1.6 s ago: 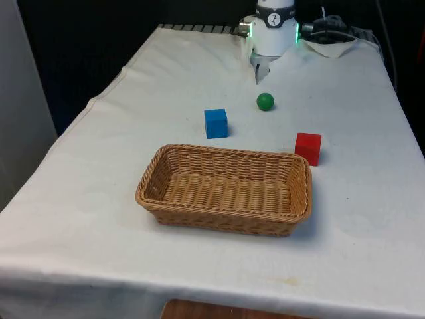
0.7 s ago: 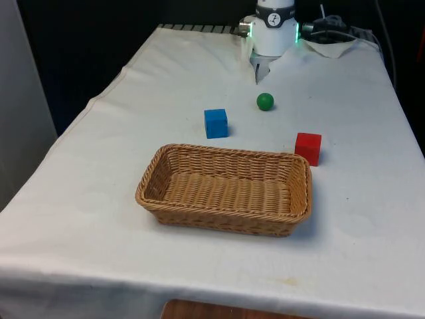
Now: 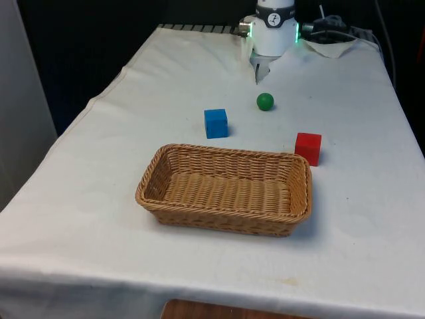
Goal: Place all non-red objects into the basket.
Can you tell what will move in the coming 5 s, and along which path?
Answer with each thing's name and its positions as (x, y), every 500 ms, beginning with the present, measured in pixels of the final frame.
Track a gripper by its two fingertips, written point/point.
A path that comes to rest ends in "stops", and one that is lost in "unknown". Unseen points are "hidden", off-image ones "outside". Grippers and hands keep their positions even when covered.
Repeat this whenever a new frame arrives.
black two-finger gripper: outside outside (214, 9)/(264, 4) (198, 15)/(248, 12) (187, 25)/(236, 21) (191, 44)/(238, 41) (195, 62)/(240, 57) (199, 72)/(243, 68) (202, 87)/(245, 83) (199, 100)/(241, 97) (196, 109)/(238, 106)

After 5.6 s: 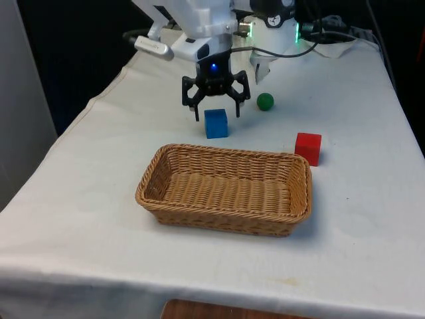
blue cube: (216, 124) (216, 124) (217, 124) (218, 117) (217, 101) (220, 87) (226, 85) (227, 100) (219, 125) (205, 155) (201, 175)
black two-finger gripper: (197, 120)/(238, 116) (200, 126)/(236, 123) (203, 130)/(233, 127) (206, 124)/(231, 122) (205, 109)/(232, 105) (208, 95)/(235, 90) (213, 93)/(242, 88) (213, 109)/(244, 103) (205, 134)/(236, 128) (190, 163)/(221, 159) (186, 183)/(216, 178)

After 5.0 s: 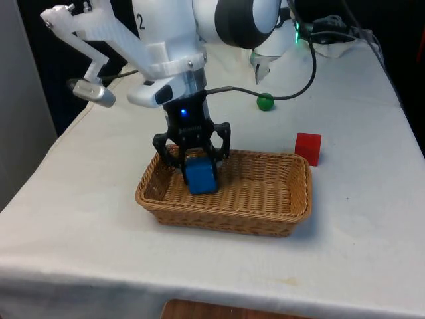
black two-finger gripper: (186, 183)/(216, 178) (174, 180)/(224, 173) (173, 164)/(224, 157) (172, 140)/(224, 130) (172, 119)/(223, 110) (171, 98)/(222, 89) (176, 83)/(226, 74) (181, 67)/(230, 59) (191, 64)/(241, 58) (197, 53)/(246, 49) (205, 42)/(251, 39)

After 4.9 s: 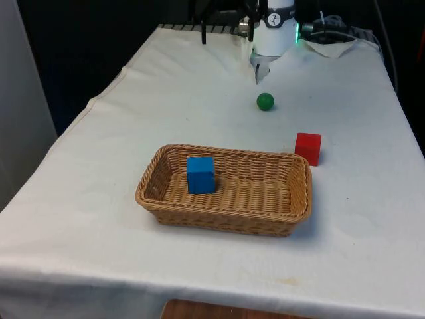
black two-finger gripper: (204, 43)/(250, 41) (211, 36)/(256, 35) (222, 26)/(266, 22) (229, 35)/(271, 30) (233, 41)/(274, 36) (237, 48)/(276, 43) (240, 54)/(279, 49) (242, 66)/(279, 60) (242, 77)/(278, 73) (241, 84)/(278, 80) (242, 89)/(278, 86)

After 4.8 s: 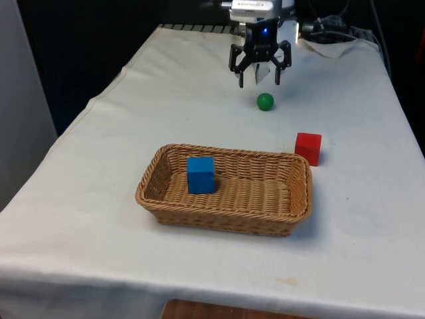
green ball: (265, 102) (265, 102) (265, 102) (265, 102) (265, 102) (265, 102) (266, 102) (268, 94) (274, 79) (280, 65) (287, 54)
black two-finger gripper: (241, 87)/(278, 84) (243, 91)/(279, 89) (245, 95)/(281, 93) (247, 97)/(284, 94) (250, 100)/(285, 97) (254, 107)/(280, 105) (256, 111)/(276, 110) (258, 104)/(278, 102) (264, 90)/(286, 87) (271, 76)/(293, 73) (277, 67)/(300, 62)

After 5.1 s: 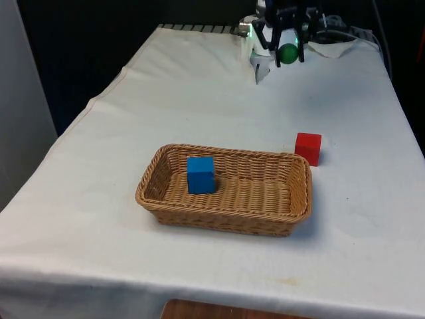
green ball: (288, 53) (294, 64) (290, 80) (285, 101) (280, 124) (263, 151) (256, 166) (255, 178) (253, 176) stops
black two-finger gripper: (278, 66)/(302, 62) (284, 78)/(308, 73) (279, 94)/(305, 90) (274, 116)/(301, 111) (268, 139)/(296, 135) (250, 166)/(279, 163) (243, 179)/(272, 178) (230, 175)/(282, 171) (230, 161)/(283, 156) (227, 142)/(281, 137) (222, 124)/(276, 118)

